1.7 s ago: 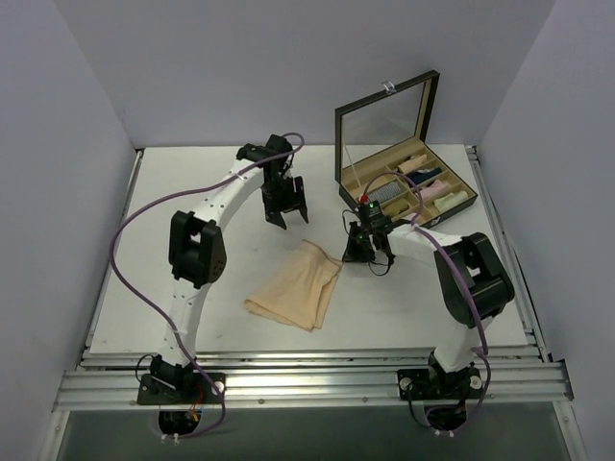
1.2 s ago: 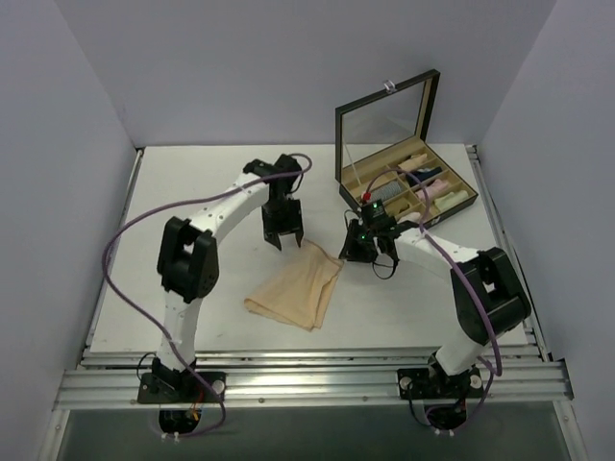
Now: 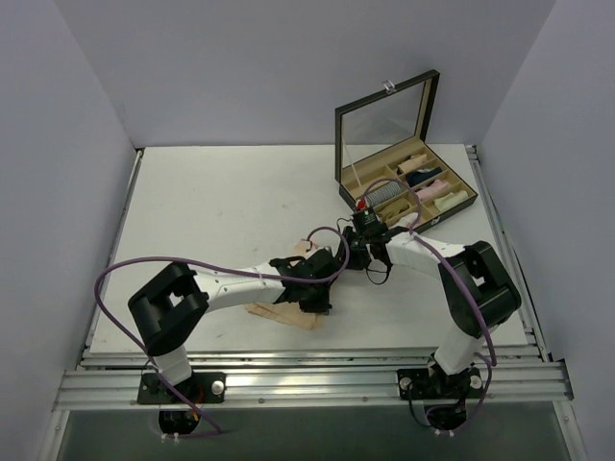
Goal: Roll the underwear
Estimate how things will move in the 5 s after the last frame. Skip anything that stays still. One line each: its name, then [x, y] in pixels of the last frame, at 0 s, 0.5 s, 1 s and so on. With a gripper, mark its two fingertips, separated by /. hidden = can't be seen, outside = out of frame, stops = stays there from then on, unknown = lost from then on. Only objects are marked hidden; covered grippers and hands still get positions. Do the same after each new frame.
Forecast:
robot's right gripper: [333, 264]/[340, 266] [333, 265]/[340, 267] [334, 263]/[337, 264] [334, 257]/[337, 258] [334, 265]/[340, 267] [337, 265]/[339, 266] [336, 259]/[339, 260] [337, 259]/[339, 259] [338, 259]/[340, 259] [340, 258]/[342, 258] [343, 249]/[345, 250]

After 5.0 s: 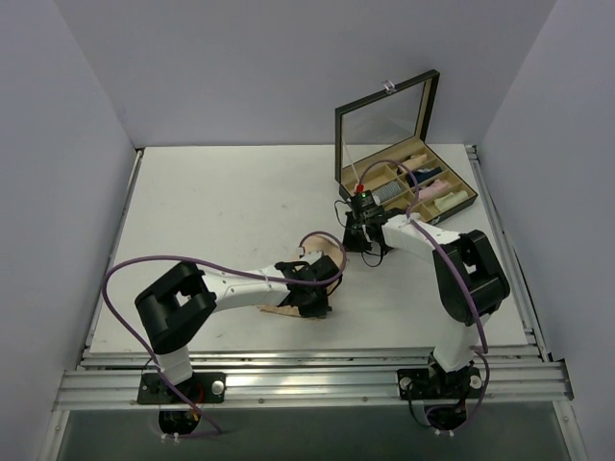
robot's left gripper: [323, 316]/[323, 316] [317, 317]/[317, 317] [309, 279]/[313, 278] [301, 265]/[304, 264] [328, 248]/[331, 247] [316, 249]/[317, 249] [318, 247]/[322, 245] [299, 234]/[306, 232] [288, 270]/[295, 268] [288, 278]/[288, 278] [286, 273]/[292, 270]
robot's right gripper: [343, 249]/[345, 249] [347, 259]/[350, 259] [349, 263]/[355, 265] [348, 260]/[352, 261] [336, 268]/[339, 269] [336, 267]/[339, 268] [338, 267]/[340, 267] [340, 254]/[342, 255] [322, 250]/[325, 251] stops

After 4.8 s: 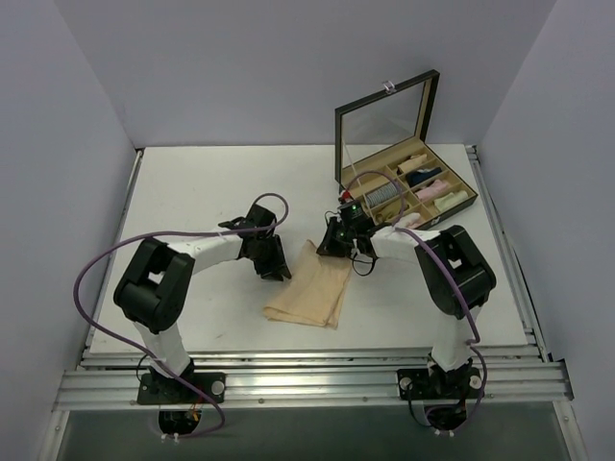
robot's left gripper: [283, 278]/[290, 276] [319, 272]/[319, 272] [315, 289]/[315, 289] [316, 289]/[316, 289] [317, 290]/[317, 290] [324, 266]/[326, 265] [310, 250]/[310, 250] [308, 257]/[308, 257] [299, 256]/[300, 255] [294, 281]/[295, 281] [294, 281]/[295, 281]
robot's right gripper: [318, 251]/[321, 252] [321, 248]/[324, 249] [317, 247]/[321, 247] [310, 251]/[313, 252] [303, 242]/[306, 243] [329, 227]/[332, 228] [340, 259]/[343, 259] [341, 262]/[344, 263] [337, 265]/[345, 267] [333, 303]/[340, 304] [334, 308]/[340, 309]

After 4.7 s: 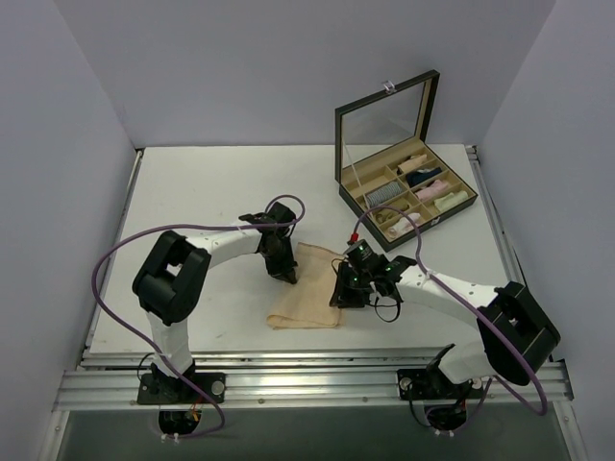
robot's left gripper: [294, 281]/[295, 281] [294, 281]/[295, 281] [295, 281]/[295, 281] [291, 281]/[296, 279] [284, 290]/[284, 290] [278, 309]/[278, 309] [277, 303]/[277, 303] [268, 311]/[268, 311] [288, 281]/[288, 281] [299, 298]/[299, 298] [279, 275]/[279, 275]
robot's right gripper: [331, 304]/[338, 305] [336, 311]/[341, 312] [342, 316]/[345, 316] [343, 313]/[347, 313] [315, 262]/[317, 263] [311, 258]/[313, 259] [298, 242]/[300, 243] [301, 258]/[303, 258] [330, 233]/[337, 235] [336, 238]/[342, 239] [345, 271]/[351, 272]

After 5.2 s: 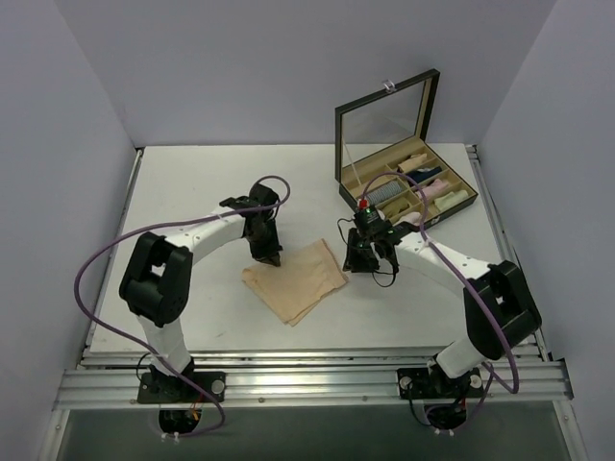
beige underwear: [297, 280] [297, 280] [297, 280] [299, 279] [303, 277] [304, 275] [305, 275] [309, 275] [313, 275] [331, 287] [345, 305]
robot's left gripper: [278, 265]/[279, 265] [279, 300]/[283, 298] [285, 287]/[289, 286] [290, 304]/[297, 304] [300, 316]/[311, 318] [302, 310]/[315, 313] [304, 299]/[318, 303] [304, 309]/[316, 313] [313, 311]/[313, 311] [335, 326]/[335, 326] [346, 337]/[346, 337]
robot's right gripper: [345, 269]/[352, 271] [337, 281]/[349, 284] [335, 282]/[345, 286] [343, 273]/[345, 274] [345, 273]/[347, 274] [345, 275]/[347, 276] [347, 274]/[349, 275] [348, 273]/[350, 275] [349, 274]/[351, 275] [375, 277]/[377, 278] [389, 300]/[393, 301]

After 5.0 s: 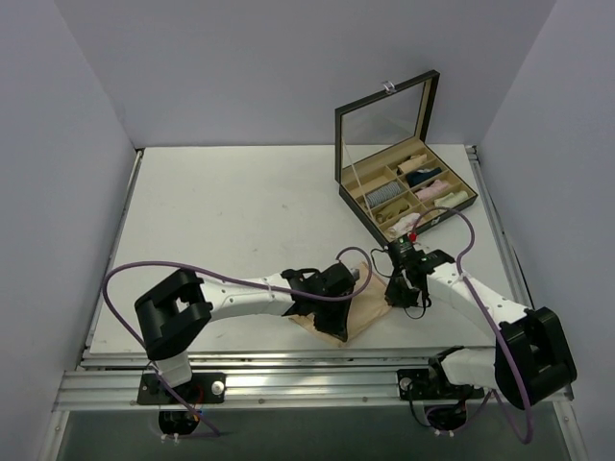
beige underwear: [346, 306] [350, 309] [348, 308] [344, 305] [348, 306] [346, 309] [346, 309] [344, 305] [353, 300] [355, 294] [352, 292]
robot's left gripper: [346, 338]/[346, 338] [346, 345]/[346, 345] [347, 345]/[347, 345] [348, 342]/[348, 342] [356, 341]/[356, 341] [354, 345]/[354, 345] [353, 346]/[353, 346] [353, 341]/[353, 341] [355, 337]/[355, 337] [351, 316]/[351, 316] [352, 319]/[352, 319]
robot's right gripper: [390, 303]/[394, 304] [390, 309]/[398, 313] [389, 303]/[394, 305] [386, 291]/[388, 293] [392, 286]/[394, 288] [387, 294]/[394, 297] [385, 292]/[393, 295] [384, 286]/[386, 288] [399, 285]/[402, 286] [398, 273]/[401, 274] [392, 269]/[395, 270]

